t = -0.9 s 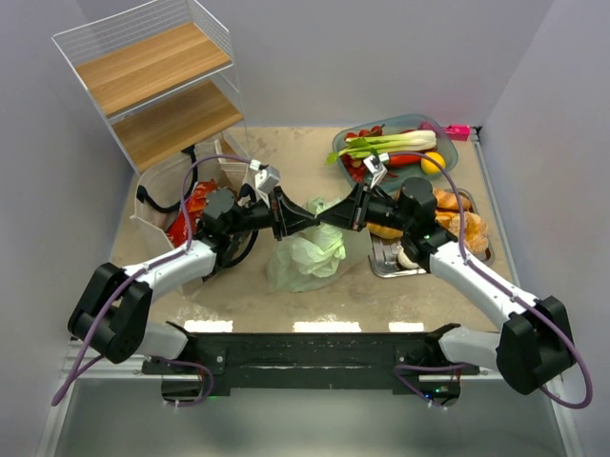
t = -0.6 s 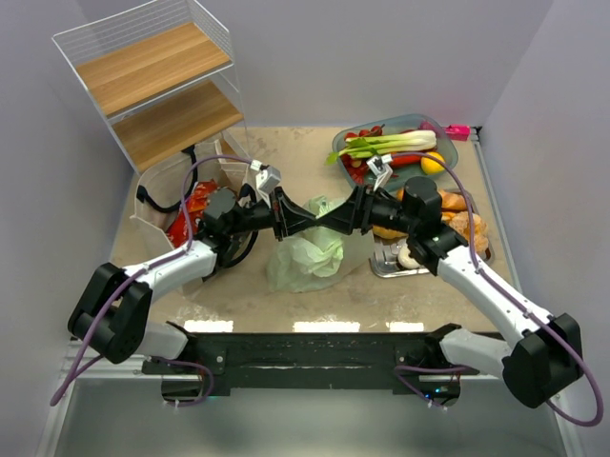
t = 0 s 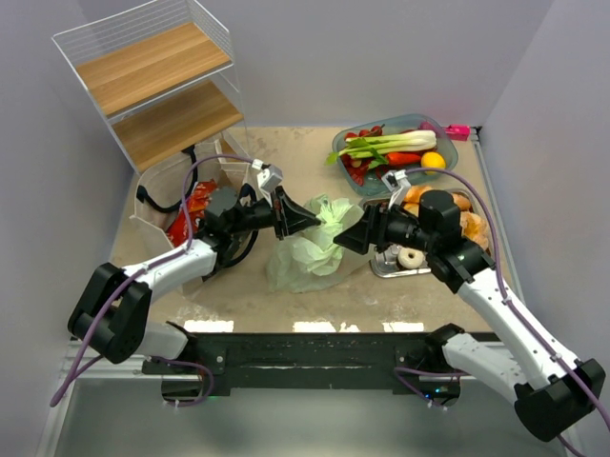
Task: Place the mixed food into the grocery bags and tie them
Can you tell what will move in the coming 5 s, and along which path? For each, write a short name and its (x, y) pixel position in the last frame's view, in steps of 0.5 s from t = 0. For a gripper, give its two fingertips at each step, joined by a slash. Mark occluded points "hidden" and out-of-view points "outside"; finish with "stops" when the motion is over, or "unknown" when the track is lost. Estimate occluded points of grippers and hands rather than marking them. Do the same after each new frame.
light green plastic bag: (315, 248) (313, 248) (313, 247) (315, 246) (320, 242) (324, 244) (329, 245) (330, 243) (331, 242) (316, 246) (315, 248)
robot's left gripper: (320, 220)/(320, 220) (320, 218)/(320, 218) (320, 217)/(320, 217) (313, 196)/(313, 196) (295, 175)/(295, 175) (273, 179)/(273, 179) (269, 179)/(269, 179) (266, 177)/(266, 177) (256, 155)/(275, 161) (222, 127)/(258, 139) (185, 165)/(219, 166)
robot's right gripper: (334, 238)/(348, 233) (334, 252)/(341, 248) (331, 249)/(334, 247) (344, 246)/(344, 246) (377, 240)/(377, 240) (390, 255)/(391, 255) (396, 257)/(396, 258) (399, 259)/(399, 259) (398, 252)/(414, 267) (374, 211)/(405, 219) (312, 215)/(340, 198)

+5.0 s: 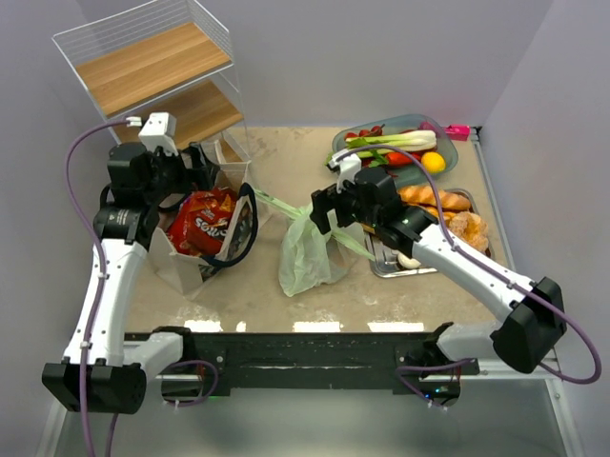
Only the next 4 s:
light green plastic bag: (315, 248) (312, 252) (290, 232) (244, 185) (207, 187) (191, 200) (192, 208) (197, 215) (198, 213)
robot's left gripper: (183, 165)/(217, 166) (159, 171)/(197, 167) (149, 173)/(188, 168) (123, 171)/(166, 162) (102, 150)/(147, 136) (122, 155)/(164, 144) (115, 157)/(159, 147) (116, 155)/(160, 145) (122, 155)/(167, 150)
robot's right gripper: (311, 216)/(339, 199) (304, 228)/(326, 205) (315, 238)/(321, 233) (291, 144)/(291, 144) (190, 178)/(190, 178) (235, 160)/(236, 159) (191, 219)/(192, 219) (188, 244)/(204, 222) (276, 164)/(308, 153)

